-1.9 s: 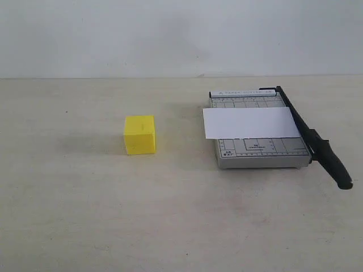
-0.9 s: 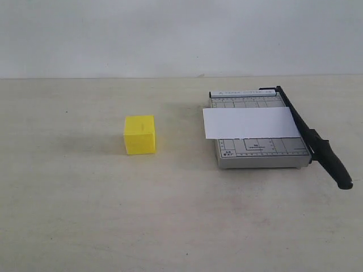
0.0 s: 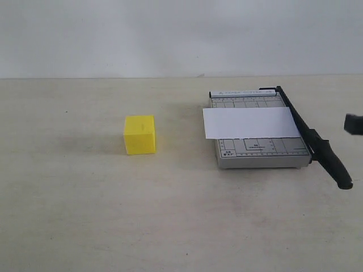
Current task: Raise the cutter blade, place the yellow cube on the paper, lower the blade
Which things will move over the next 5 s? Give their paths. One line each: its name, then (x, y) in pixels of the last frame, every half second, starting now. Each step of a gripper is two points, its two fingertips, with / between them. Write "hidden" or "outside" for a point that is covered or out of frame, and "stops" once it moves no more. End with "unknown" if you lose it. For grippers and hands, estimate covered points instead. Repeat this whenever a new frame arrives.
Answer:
black cutter blade arm: (318, 144) (318, 144) (318, 144) (318, 144) (320, 132) (323, 116) (324, 109) stops
robot's right gripper: outside (361, 123)/outside (340, 144)/outside (341, 157)/(354, 157) (346, 139)/(359, 140) (361, 102)/outside outside outside (358, 78)/outside outside outside

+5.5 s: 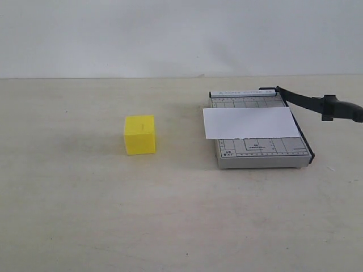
white paper strip: (251, 123) (251, 123) (251, 123) (251, 123) (252, 123) (263, 124) (276, 124) (279, 125) stops
robot's left gripper: outside outside (176, 132)/(177, 133) (242, 108)/(244, 108) (239, 120)/(241, 121) (256, 125)/(258, 126) (267, 124)/(269, 125) (270, 86)/(272, 86) (186, 71)/(189, 71) (141, 107)/(163, 108) (115, 122)/(167, 122)

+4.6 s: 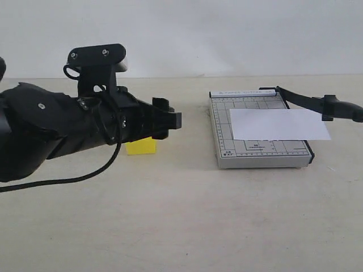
yellow cube: (140, 135) (140, 135) (140, 135) (141, 134) (159, 105) (221, 88) (254, 95) (255, 107) (255, 115) stops
robot's left gripper: (134, 112)/(173, 114) (121, 119)/(172, 122) (117, 121)/(164, 119) (132, 133)/(159, 133) (143, 96)/(173, 101) (213, 81)/(241, 92) (254, 89)/(275, 103) (249, 102)/(269, 117) (250, 110)/(271, 124) (248, 111)/(272, 127) (251, 75)/(282, 88)

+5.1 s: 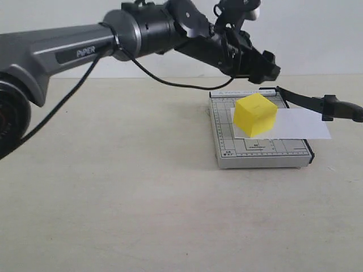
black cutter blade arm: (324, 106) (324, 106) (324, 106) (324, 106) (324, 106) (324, 106) (324, 106) (324, 106) (324, 107) (322, 121) (318, 141)
robot's left gripper: (249, 64)/(274, 74) (225, 67)/(227, 68) (108, 39)/(111, 40) outside stops
robot's right gripper: outside outside outside outside outside outside outside (344, 97)/outside (354, 99)/outside (347, 126)/(359, 128) (336, 163)/(348, 165)

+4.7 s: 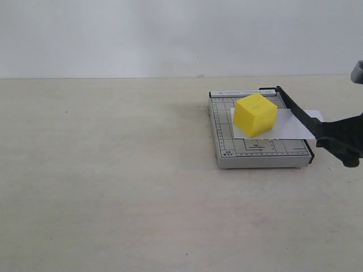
black cutter blade arm: (320, 130) (316, 147) stops
robot's right gripper: (345, 139)/(357, 141) (334, 166)/(346, 168) (330, 165)/(348, 168) (331, 112)/(361, 118) outside outside outside stops

